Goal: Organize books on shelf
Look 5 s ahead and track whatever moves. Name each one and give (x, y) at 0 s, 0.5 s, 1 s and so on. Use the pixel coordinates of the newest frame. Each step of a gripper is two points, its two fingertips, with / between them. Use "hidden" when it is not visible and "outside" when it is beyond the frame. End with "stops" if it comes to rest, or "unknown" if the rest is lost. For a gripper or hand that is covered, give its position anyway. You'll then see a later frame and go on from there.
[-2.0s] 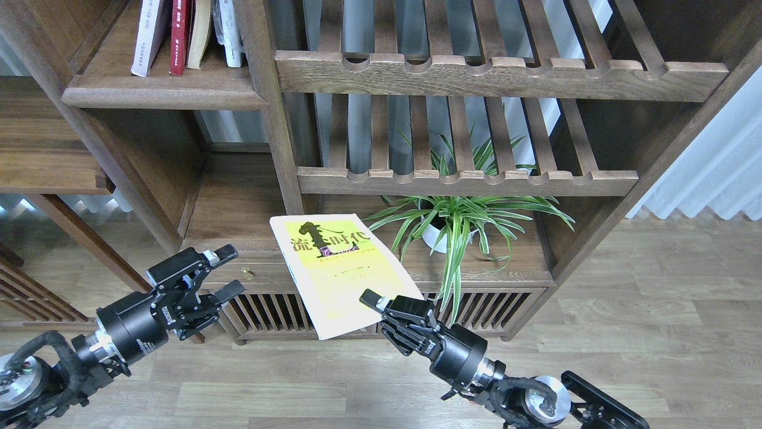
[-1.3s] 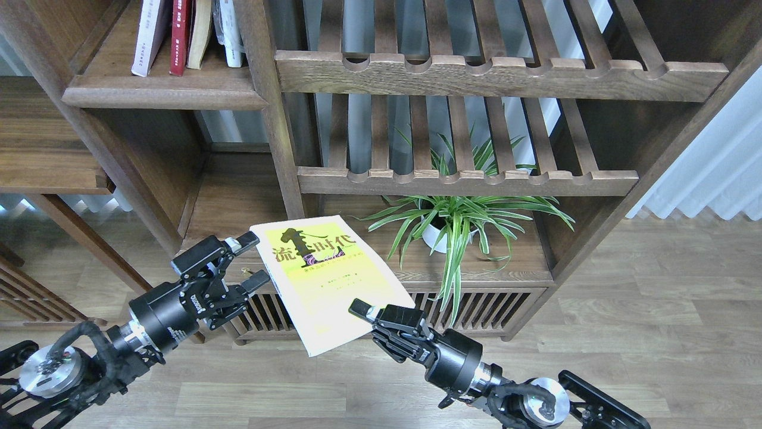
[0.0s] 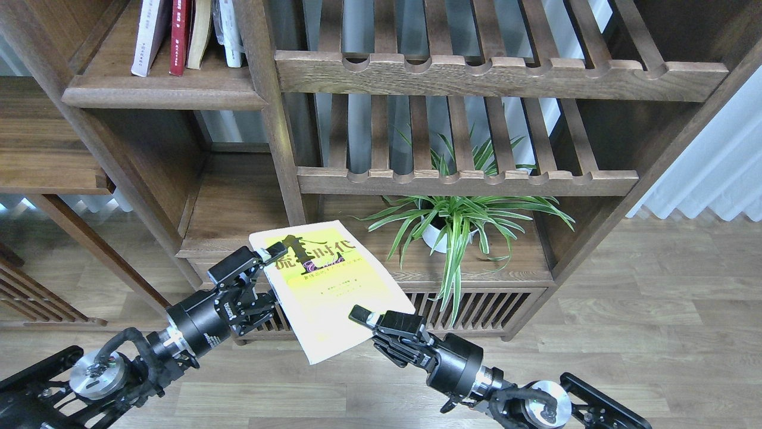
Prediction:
yellow book with white border: (330, 287) (332, 291) (332, 285) (329, 285) (312, 276) (292, 256) (258, 227) (205, 189) (152, 151) (80, 78) (53, 45)
robot's left gripper: (286, 254)/(316, 287) (300, 259)/(317, 277) (315, 263)/(318, 267) (314, 269)/(314, 270) (299, 276)/(299, 276) (283, 256)/(284, 256) (267, 261)/(267, 261) (201, 212)/(201, 212) (155, 165)/(155, 165) (28, 68)/(28, 68) outside
robot's right gripper: (351, 310)/(348, 316) (355, 317)/(351, 323) (355, 321)/(352, 327) (365, 309)/(347, 341) (418, 286)/(389, 329) (420, 281)/(390, 321) (433, 283)/(404, 323) (428, 295)/(399, 335) stops

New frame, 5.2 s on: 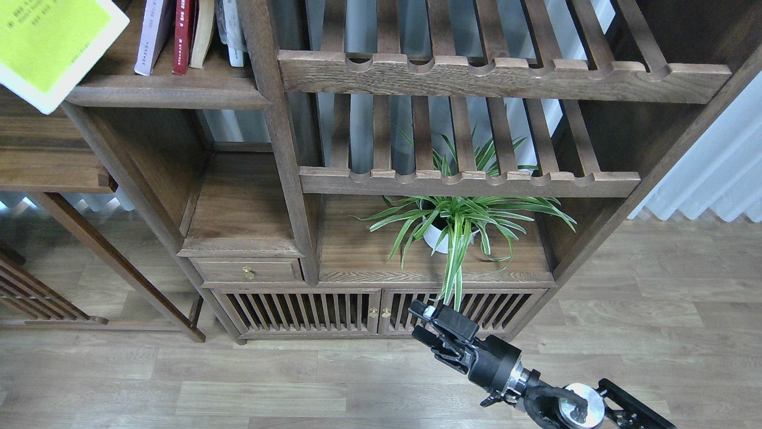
yellow book with white border: (38, 29) (89, 16) (118, 10) hidden (142, 4) (144, 9) (159, 13) (175, 12) (185, 7) (187, 11) (185, 14)
pale lavender book: (151, 32) (151, 32) (151, 32) (151, 32) (155, 32) (161, 32) (176, 32) (189, 32) (196, 32) stops
dark red book: (180, 33) (180, 33) (180, 33) (180, 33) (181, 33) (183, 33) (194, 33) (206, 32) (212, 32) stops
cream-paged book: (201, 31) (201, 31) (201, 31) (201, 31) (203, 31) (204, 31) (214, 30) (224, 30) (229, 30) stops
robot's right gripper: (426, 298)/(398, 338) (422, 297)/(393, 338) (421, 297)/(393, 338) (415, 299)/(387, 340) (410, 302)/(383, 344) (403, 307)/(376, 349) stops

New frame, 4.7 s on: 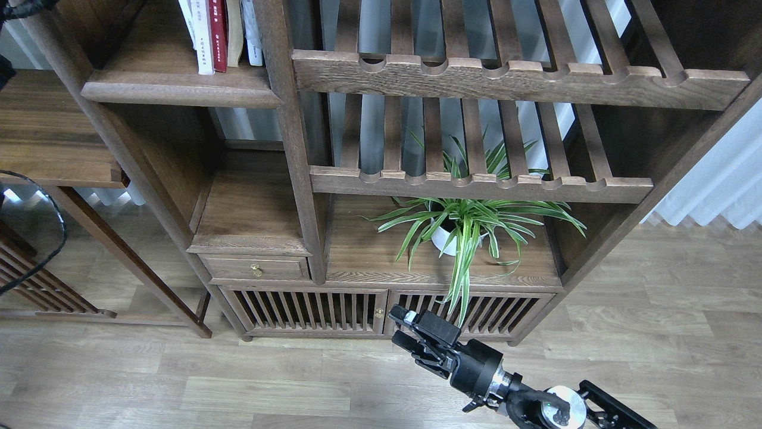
yellow book with white border: (187, 14) (184, 17) (181, 26) (184, 26) (167, 24) (160, 25) (158, 26) (154, 28) (148, 30) (144, 28) (142, 23)
pale lavender book: (202, 32) (201, 32) (205, 31) (208, 28) (219, 33) (218, 37) (219, 40) (220, 42) (221, 43) (217, 46) (215, 46)
robot's left gripper: outside outside outside outside outside outside outside outside/(216, 15) outside/(210, 39) outside/(198, 45) outside/(195, 64)

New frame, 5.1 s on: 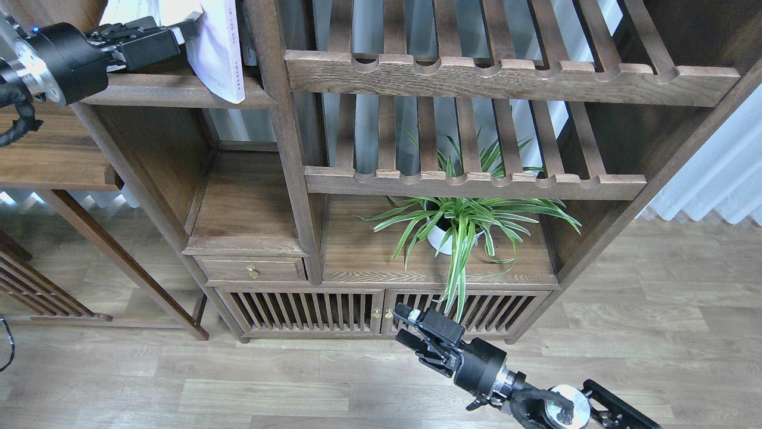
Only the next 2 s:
robot's left gripper: outside/(194, 63) (160, 3)/(190, 72) (132, 5)/(167, 76) (96, 34)/(137, 100) (144, 73)/(184, 134)
robot's right gripper: (410, 301)/(382, 343) (412, 296)/(383, 337) (413, 297)/(384, 338) (413, 297)/(385, 338) (414, 285)/(384, 325)

